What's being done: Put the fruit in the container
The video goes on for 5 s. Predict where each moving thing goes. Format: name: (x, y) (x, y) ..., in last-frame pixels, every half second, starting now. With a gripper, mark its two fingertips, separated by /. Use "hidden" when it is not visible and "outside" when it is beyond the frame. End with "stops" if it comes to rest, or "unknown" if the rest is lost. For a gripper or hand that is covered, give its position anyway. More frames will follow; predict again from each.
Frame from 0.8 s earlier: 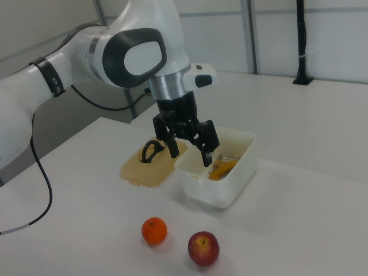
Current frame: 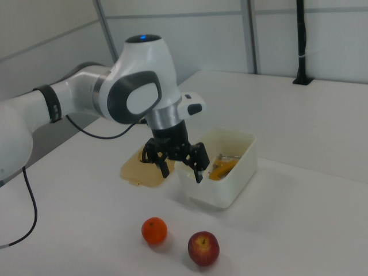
red apple: (204, 248) (204, 248) (204, 248) (204, 248) (204, 224) (204, 168) (205, 157) (207, 161) (210, 171) (213, 179) (213, 179)
gripper: (199, 181)/(169, 176) (196, 220)/(166, 214) (210, 241)/(179, 238) (217, 249)/(187, 248) (219, 246)/(192, 245) (215, 175)/(192, 167) (215, 159)/(196, 149) (211, 160)/(190, 149) (169, 201)/(143, 194) (164, 227)/(137, 225) (163, 235)/(137, 235)

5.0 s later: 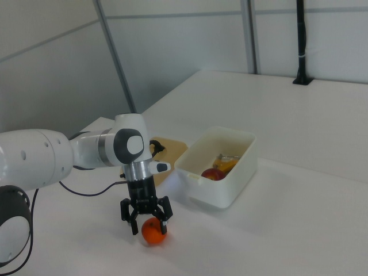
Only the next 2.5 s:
orange: (154, 231) (158, 223) (171, 206) (186, 187) (198, 174) (195, 180)
gripper: (163, 235)/(137, 235) (165, 234)/(145, 235) (174, 178)/(155, 176) (208, 154)/(190, 147) (212, 164)/(189, 157) (197, 160)/(171, 153)

